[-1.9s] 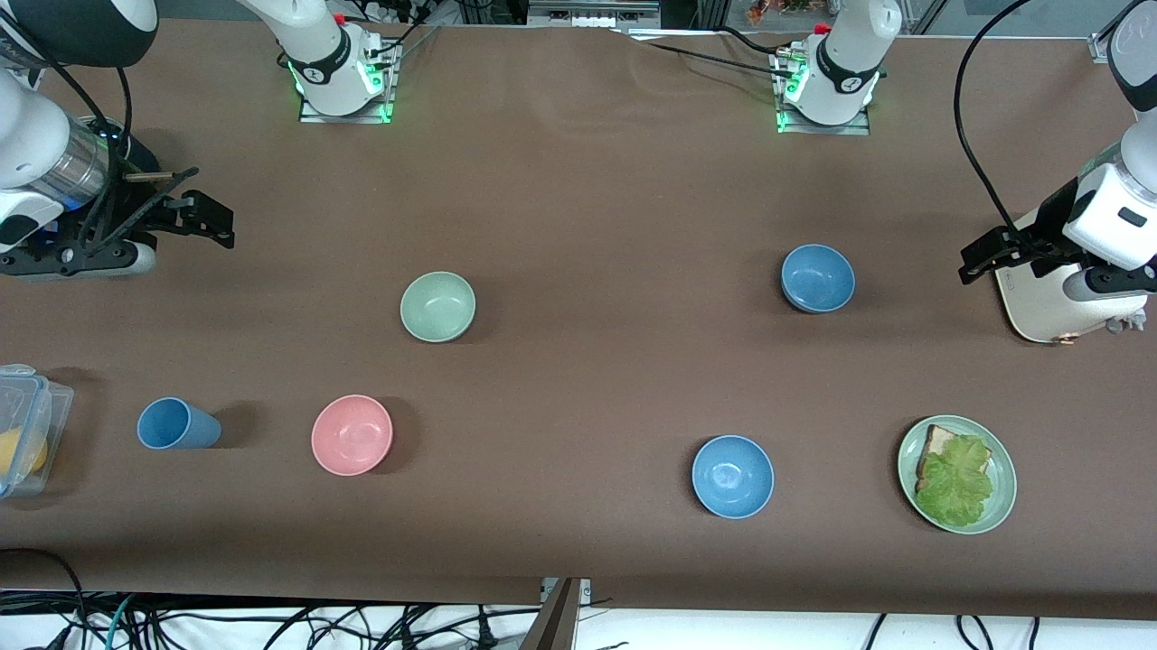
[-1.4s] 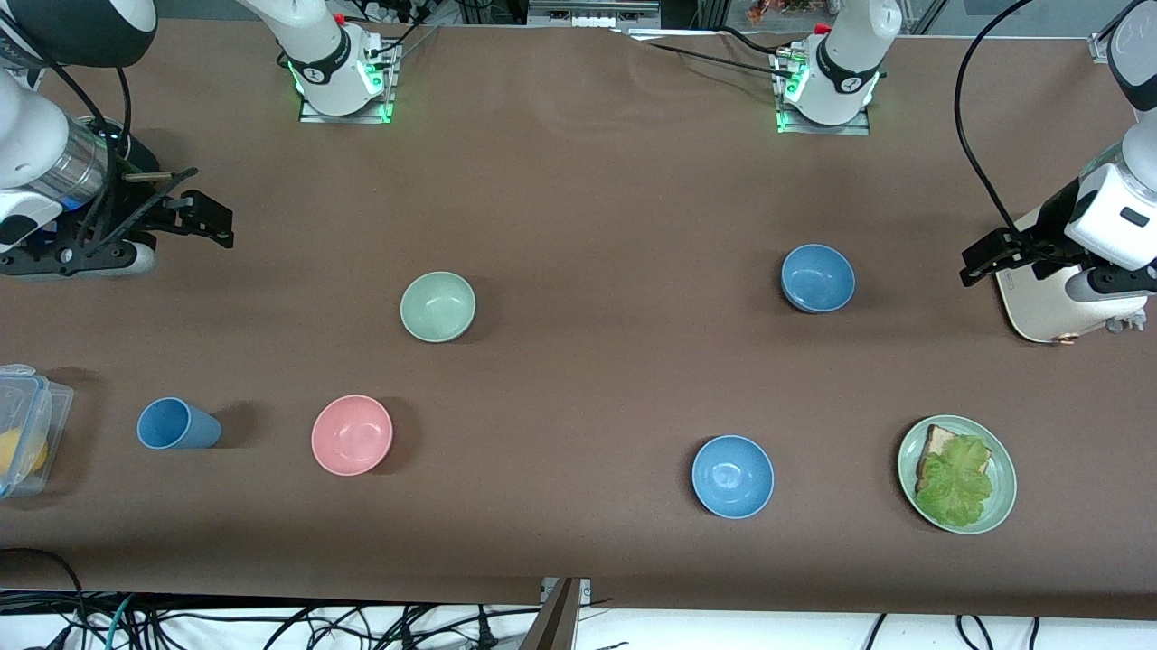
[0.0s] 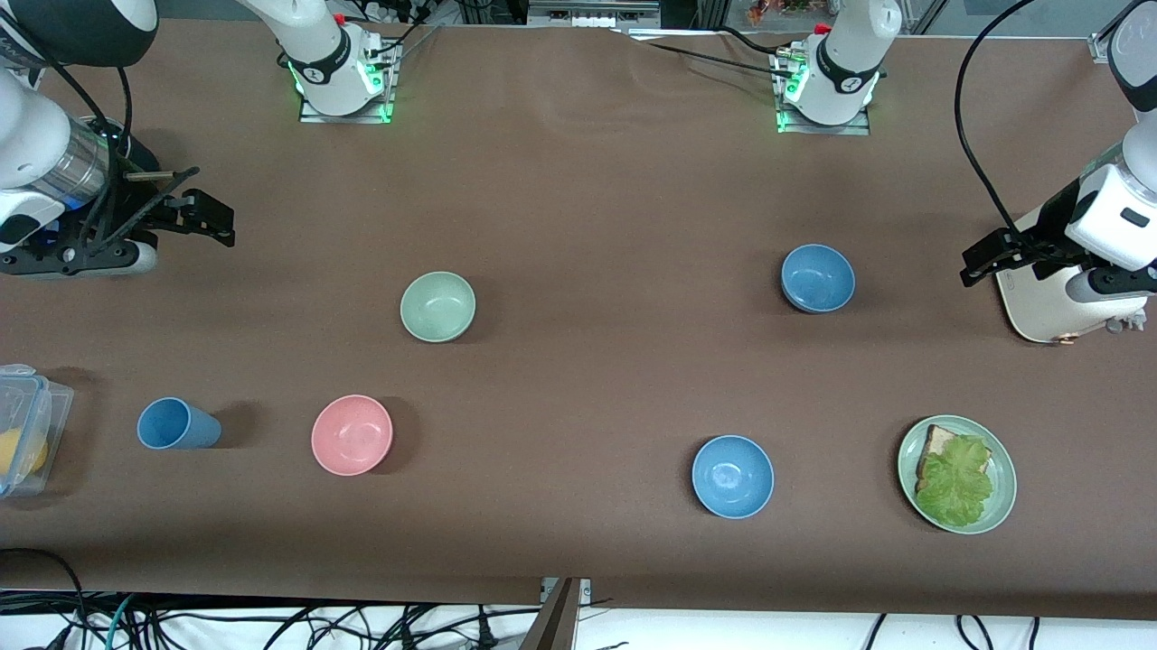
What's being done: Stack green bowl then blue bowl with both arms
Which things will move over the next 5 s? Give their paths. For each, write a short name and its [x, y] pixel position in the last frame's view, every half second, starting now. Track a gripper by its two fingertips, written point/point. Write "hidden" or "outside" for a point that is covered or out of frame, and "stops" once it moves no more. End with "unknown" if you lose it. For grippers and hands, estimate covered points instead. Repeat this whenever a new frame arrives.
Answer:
green bowl: [437, 307] [437, 307] [437, 307] [437, 307] [437, 307] [437, 307] [457, 311] [486, 318] [517, 323] [555, 322] [592, 322]
robot's right gripper: [159, 245]/[229, 240] [169, 245]/[239, 238] [170, 245]/[239, 238] [202, 262]/[266, 255] [305, 305]/[358, 297] [378, 318]/[426, 313] [392, 320]/[431, 316] [424, 316]/[429, 316] [502, 320]/[504, 320] [577, 310]/[580, 311] [550, 325]/[579, 331]

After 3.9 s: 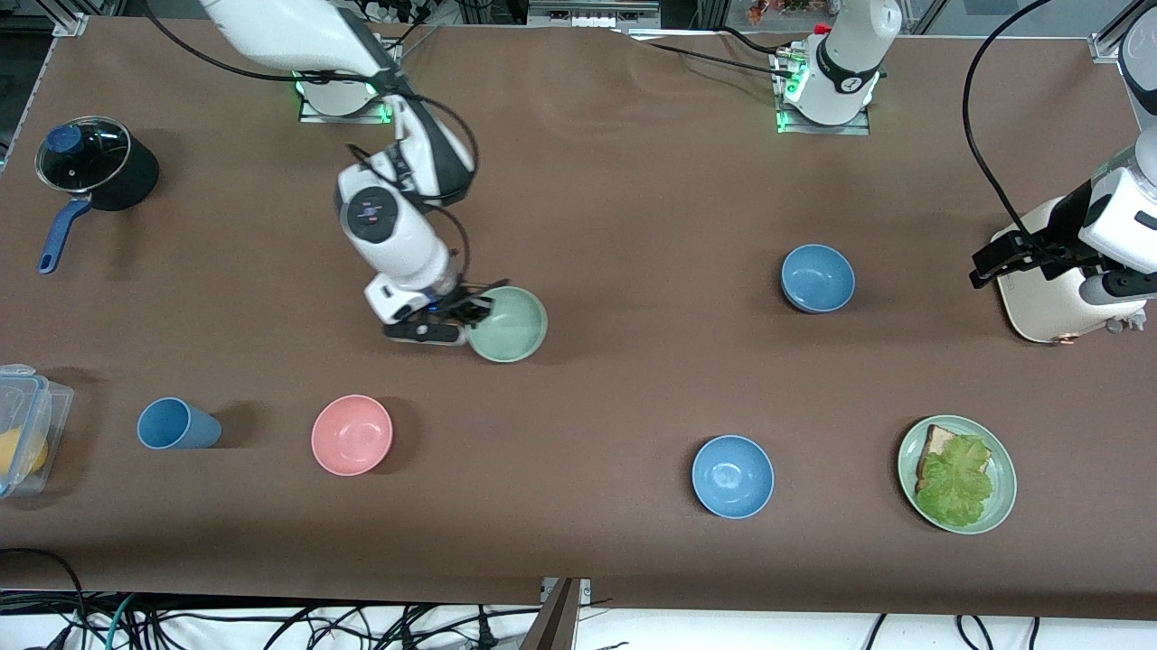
green bowl: [508, 323] [546, 323] [583, 322] [611, 321] stops
blue bowl: [817, 278] [817, 278] [817, 278] [817, 278] [817, 278] [817, 278] [817, 278] [820, 279] [829, 282] [809, 292] [717, 312]
robot's left gripper: [975, 281]/[1041, 273] [977, 281]/[1042, 272] [966, 276]/[1032, 269] [967, 276]/[1033, 269] [949, 287]/[1011, 279] [889, 300]/[939, 301] [842, 291]/[881, 300] [847, 290]/[858, 296] [850, 290]/[853, 291] [853, 303]/[855, 304] [727, 304]/[729, 304]
robot's right gripper: [470, 322]/[472, 322] [574, 309]/[576, 310] [563, 321]/[583, 325] [456, 328]/[507, 339] [267, 294]/[328, 296] [184, 256]/[249, 252] [179, 257]/[244, 253] [175, 257]/[241, 254] [167, 258]/[234, 254] stops

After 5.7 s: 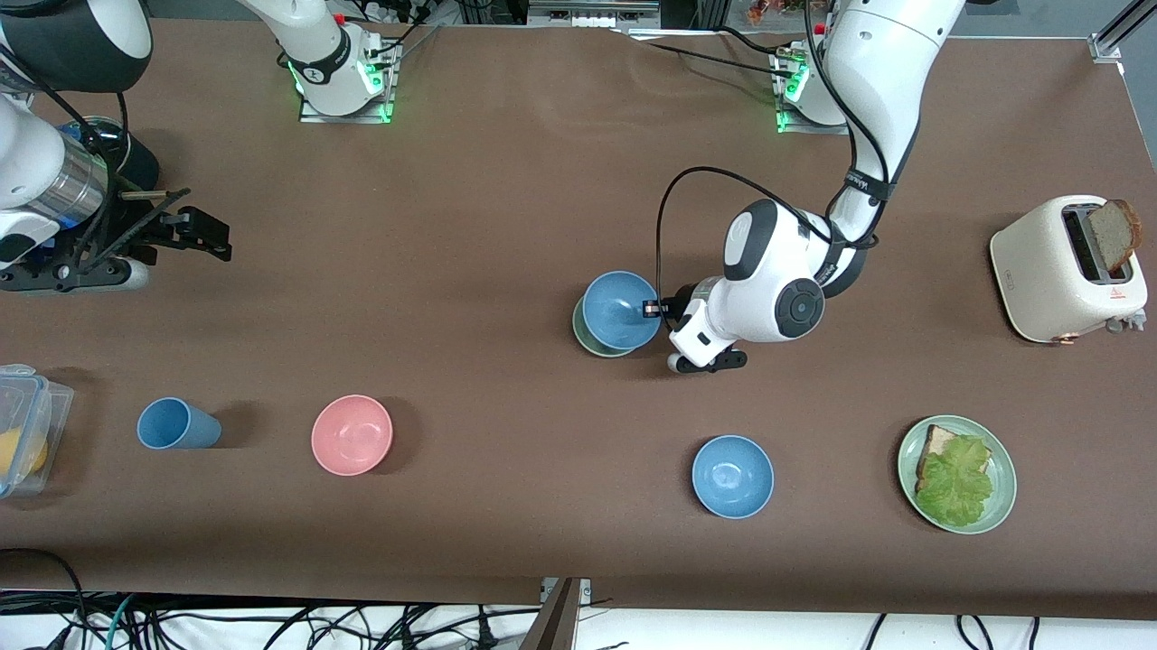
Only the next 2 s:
robot's left gripper: [649, 307]/[652, 307] [643, 302]/[650, 302] [652, 317]/[693, 313] [816, 324]/[872, 315] [896, 325]/[959, 310]

